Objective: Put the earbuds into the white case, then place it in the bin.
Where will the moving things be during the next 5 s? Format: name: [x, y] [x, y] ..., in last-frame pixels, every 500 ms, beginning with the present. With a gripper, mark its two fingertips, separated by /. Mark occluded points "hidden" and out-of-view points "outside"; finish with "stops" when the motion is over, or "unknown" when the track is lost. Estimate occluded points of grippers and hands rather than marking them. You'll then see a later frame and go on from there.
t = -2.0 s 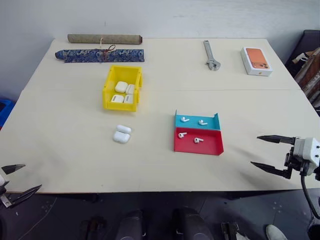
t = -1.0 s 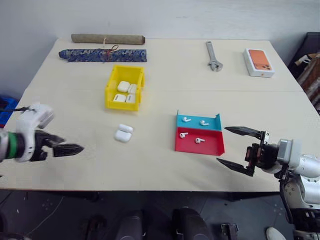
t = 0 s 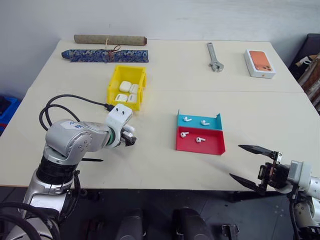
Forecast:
white earbud charging case: [126, 133] [126, 133] [128, 133] [125, 132] [142, 119] [167, 132] [158, 140] stops
left gripper: [122, 133]/[137, 139] [121, 134]/[136, 139] [123, 134]/[139, 140] [119, 133]/[132, 137] [139, 114]/[150, 133] [163, 127]/[175, 146] [155, 135]/[166, 154] stops
right gripper: [238, 145]/[229, 173] [238, 143]/[229, 171] [237, 140]/[227, 169] [237, 140]/[226, 167] [258, 146]/[245, 170] [253, 141]/[243, 165] [208, 135]/[205, 150] [202, 135]/[201, 146] [201, 138]/[199, 145] stops

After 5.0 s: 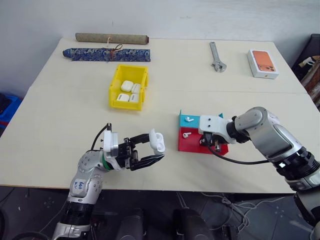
white earbud charging case: [157, 142] [157, 134] [162, 116] [166, 118] [167, 119] [163, 120] [147, 128] stops
white earbud: [202, 142] [200, 128] [181, 97] [174, 106] [173, 109] [168, 115] [151, 123] stops
left gripper: [154, 136]/[165, 155] [153, 128]/[165, 149] [158, 110]/[170, 133] [161, 112]/[173, 136] [163, 114]/[174, 137] [159, 115]/[171, 138] [144, 124]/[155, 143] stops
right gripper: [202, 140]/[201, 144] [199, 125]/[198, 131] [178, 89]/[177, 99] [171, 99]/[169, 109] [171, 102]/[169, 112] [184, 99]/[180, 130] [232, 105]/[223, 131] [233, 104]/[225, 127] [212, 112]/[211, 127] [205, 116]/[206, 127] [203, 119]/[203, 125]

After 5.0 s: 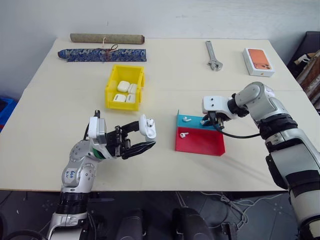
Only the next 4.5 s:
white earbud charging case: [147, 127] [147, 126] [152, 118] [158, 111] [161, 109] [163, 114] [168, 125] [174, 132] [158, 113] [123, 71]
white earbud: [150, 123] [150, 121] [156, 113] [161, 106] [165, 104] [166, 110] [171, 122] [176, 128] hidden hidden
white earbud: [204, 122] [205, 115] [192, 107] [175, 107] [166, 109] [167, 116] [173, 130] [177, 134] hidden hidden
left gripper: [144, 124]/[156, 142] [145, 122]/[156, 140] [149, 114]/[161, 133] [155, 108]/[167, 127] [158, 105]/[171, 124] [160, 109]/[169, 128] [166, 118]/[170, 136] [170, 123]/[175, 142] [154, 109]/[162, 124] [117, 70]/[132, 76]
right gripper: [203, 119]/[203, 125] [202, 113]/[202, 118] [191, 104]/[189, 111] [175, 103]/[173, 110] [168, 103]/[165, 111] [179, 109]/[177, 116] [179, 116]/[179, 119] [170, 122]/[170, 125] [211, 119]/[208, 126] [263, 99]/[238, 121]

